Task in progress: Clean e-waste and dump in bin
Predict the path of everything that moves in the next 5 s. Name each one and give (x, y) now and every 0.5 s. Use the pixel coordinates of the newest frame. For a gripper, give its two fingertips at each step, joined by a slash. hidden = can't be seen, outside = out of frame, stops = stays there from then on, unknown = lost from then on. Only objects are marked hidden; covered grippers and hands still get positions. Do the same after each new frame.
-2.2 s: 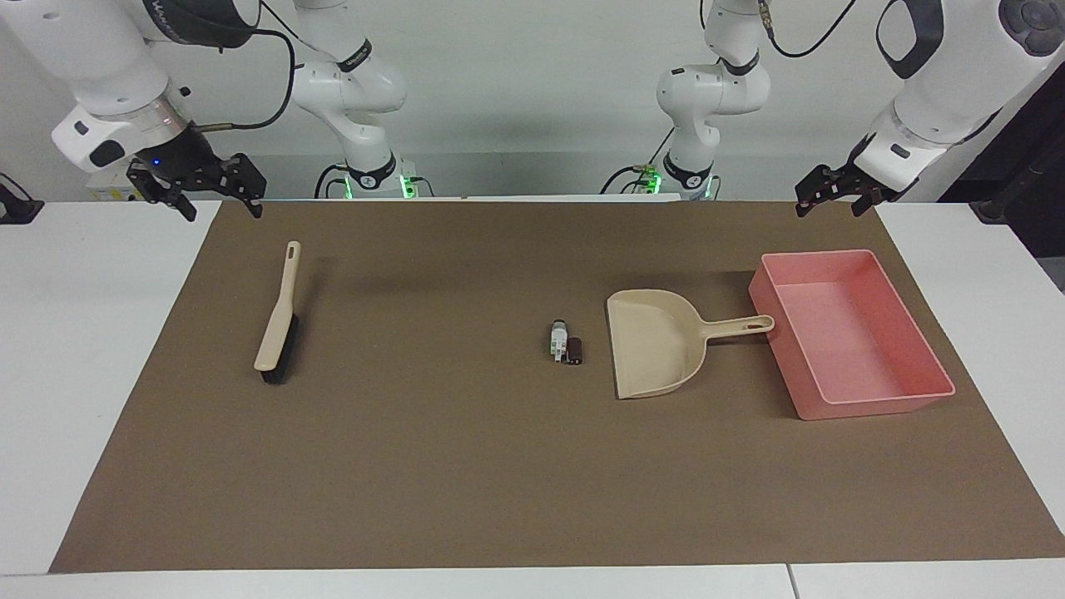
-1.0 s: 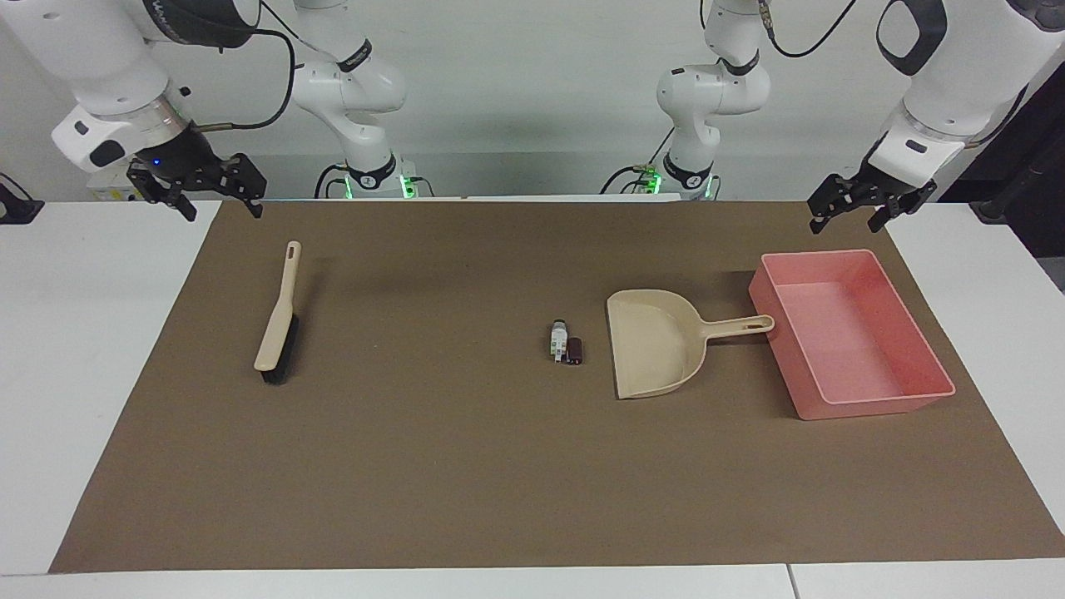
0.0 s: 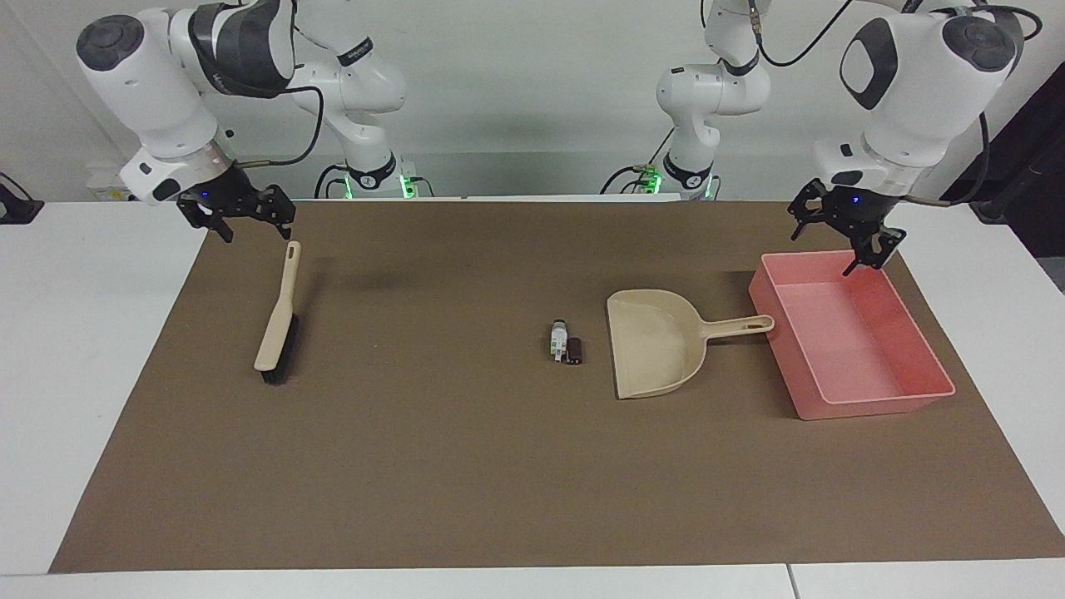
beige hand brush: (280, 316) (280, 316) (280, 316) (280, 316) (280, 316) (280, 316) (281, 316) (309, 312) (343, 308) (414, 304) (450, 315)
beige dustpan: (669, 341) (669, 341) (669, 341) (669, 341) (668, 349) (667, 351) (669, 348) (659, 343) (647, 338) stops
robot's left gripper: (801, 238)/(850, 270) (740, 274)/(765, 313) (713, 305)/(734, 342) (707, 315)/(726, 351) (710, 328)/(721, 348) (713, 332)/(719, 346) (720, 331)/(725, 345) (689, 325)/(693, 338) stops
robot's right gripper: (232, 239)/(286, 236) (255, 254)/(302, 253) (267, 271)/(310, 270) (273, 280)/(313, 280) (270, 280)/(306, 279) (275, 281)/(305, 280) (284, 282)/(300, 281) (291, 277)/(303, 276) (331, 261)/(344, 259) (402, 259)/(415, 257) (436, 273)/(448, 271)

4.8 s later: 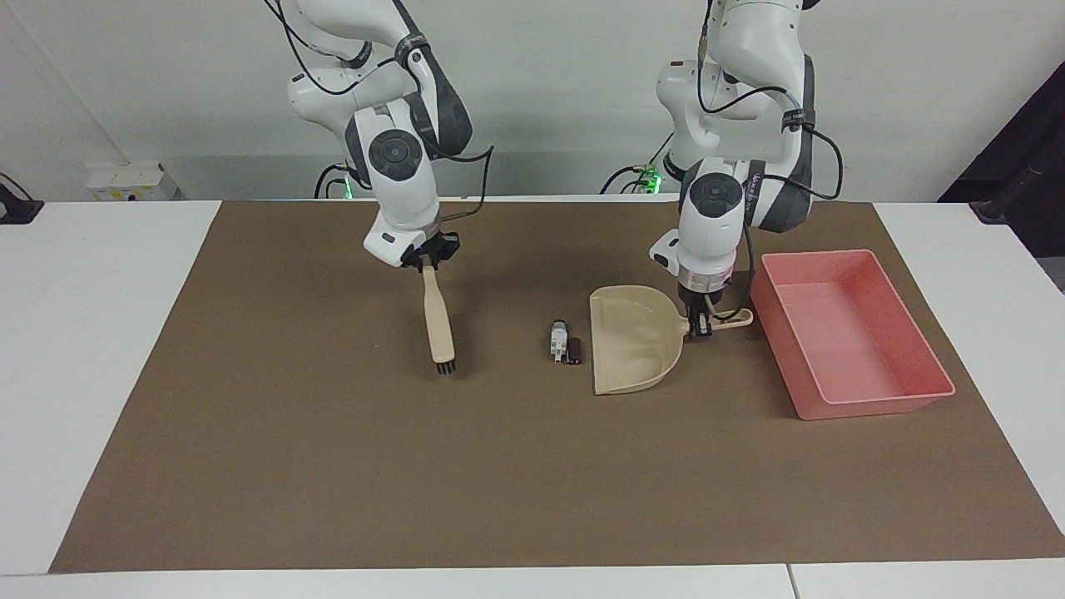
beige hand brush: (436, 313) (477, 318) (505, 322) (520, 318) (536, 312) (547, 315) (565, 317) (581, 315) (597, 316) (591, 313) (557, 311)
grey and green switch component: (559, 339) (559, 339) (559, 339) (559, 339) (561, 340) (566, 342) (581, 344) (600, 344) (624, 346) stops
small black capacitor: (574, 351) (574, 351) (574, 351) (574, 351) (576, 351) (581, 351) (596, 350) (618, 351) (652, 356) stops
robot's right gripper: (422, 270)/(434, 268) (464, 275)/(476, 273) (493, 284)/(505, 283) (509, 276)/(520, 276) (528, 273)/(539, 272) (540, 276)/(552, 275) (559, 279)/(570, 279) (578, 274)/(590, 274) (593, 278)/(604, 278) (587, 273)/(598, 274) (556, 267)/(569, 267)

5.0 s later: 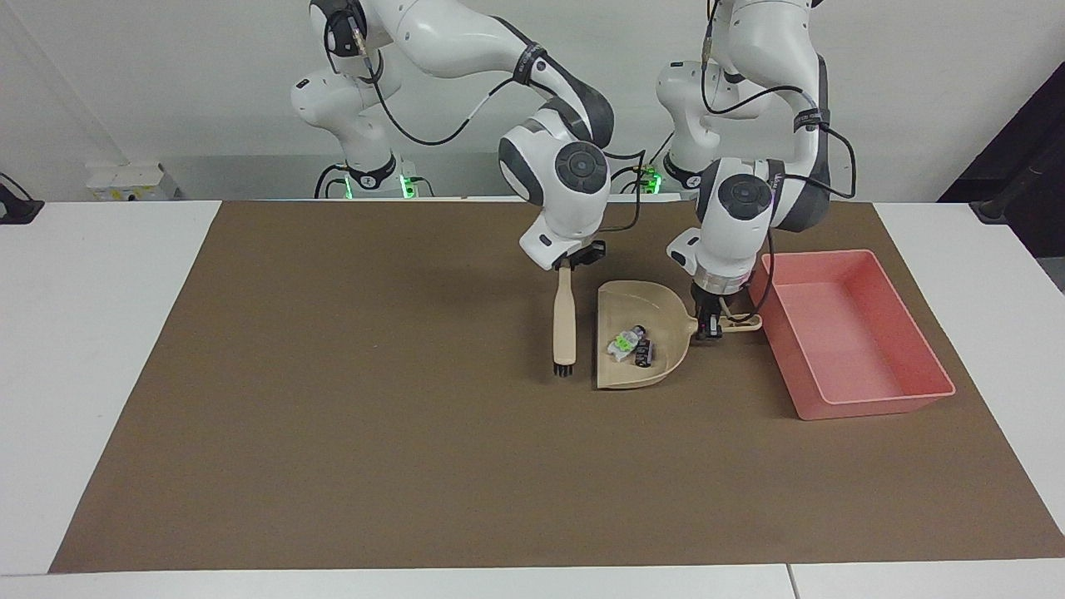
beige hand brush: (564, 311) (458, 307) (336, 307) (287, 316) (284, 319) (285, 319) (286, 318) (292, 313) stops
beige dustpan: (654, 333) (706, 318) (817, 304) (907, 301) (930, 308) (932, 307) (866, 291) (727, 308) (678, 327) (670, 335) (668, 337)
grey and green switch component: (626, 343) (675, 330) (788, 317) (876, 312) (871, 322) (815, 342) hidden (804, 346) stops
small black capacitor: (644, 353) (694, 341) (831, 331) (929, 324) (900, 321) (807, 317) hidden hidden hidden hidden hidden
robot's left gripper: (702, 325)/(704, 339) (744, 309)/(748, 324) (873, 294)/(882, 308) (973, 279)/(982, 294) (1001, 276)/(1010, 292) (994, 275)/(1003, 291) (944, 257)/(953, 272) (775, 287)/(780, 302) (722, 313)/(725, 327) (717, 323)/(720, 337) (708, 316)/(714, 342)
robot's right gripper: (559, 268)/(572, 269) (460, 259)/(473, 258) (331, 255)/(344, 254) (271, 273)/(283, 272) (282, 278)/(294, 277) (286, 277)/(298, 277) (288, 275)/(300, 274) (284, 274)/(303, 274) (266, 275)/(304, 275) (225, 266)/(277, 266) (190, 230)/(249, 231)

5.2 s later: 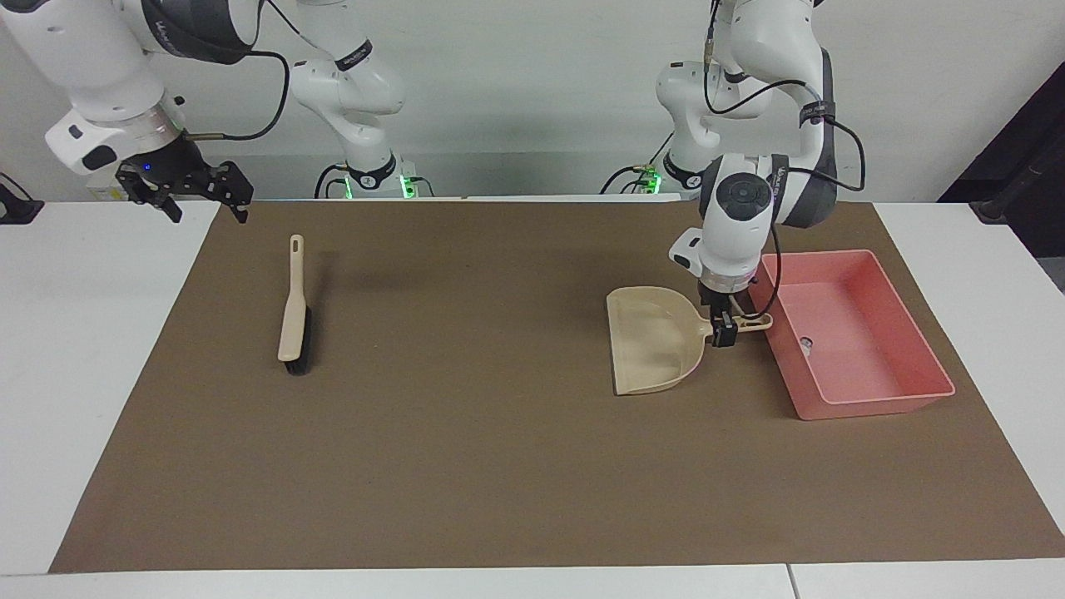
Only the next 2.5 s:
robot's left gripper: (709, 307)/(721, 342) (744, 273)/(785, 300) (784, 280)/(837, 284) (835, 231)/(893, 233) (830, 227)/(886, 227) (829, 227)/(884, 227)

